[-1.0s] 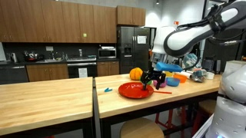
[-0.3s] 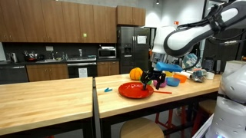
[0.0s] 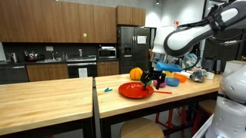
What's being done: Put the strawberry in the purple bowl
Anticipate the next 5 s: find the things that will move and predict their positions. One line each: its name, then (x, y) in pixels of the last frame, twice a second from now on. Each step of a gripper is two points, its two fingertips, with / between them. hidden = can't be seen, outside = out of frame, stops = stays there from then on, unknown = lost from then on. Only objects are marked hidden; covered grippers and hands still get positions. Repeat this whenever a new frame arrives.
red strawberry: (145, 87) (145, 87) (145, 87) (145, 87) (145, 87) (144, 87) (143, 87) (143, 87) (145, 78) (148, 68) (151, 63)
gripper: (156, 90)/(144, 90) (156, 86)/(144, 87) (152, 85)/(142, 85) (150, 87)/(141, 88) (149, 87)/(140, 89) (148, 87)/(139, 89) (146, 87)/(139, 89) (144, 87)/(139, 88) (141, 80)/(136, 81) (145, 66)/(141, 66) (154, 62)/(149, 63)

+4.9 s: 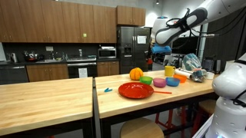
red strawberry: (150, 62) (154, 65) (157, 71) (158, 77) (158, 80) stops
gripper: (152, 62)/(147, 62) (158, 66)/(153, 66) (160, 71)/(155, 71) (161, 77)/(156, 77) (161, 78)/(155, 77) (163, 77)/(153, 76) (163, 77)/(153, 76) (160, 75)/(151, 74) (160, 72)/(150, 73) (165, 69)/(156, 71) (169, 69)/(160, 71)

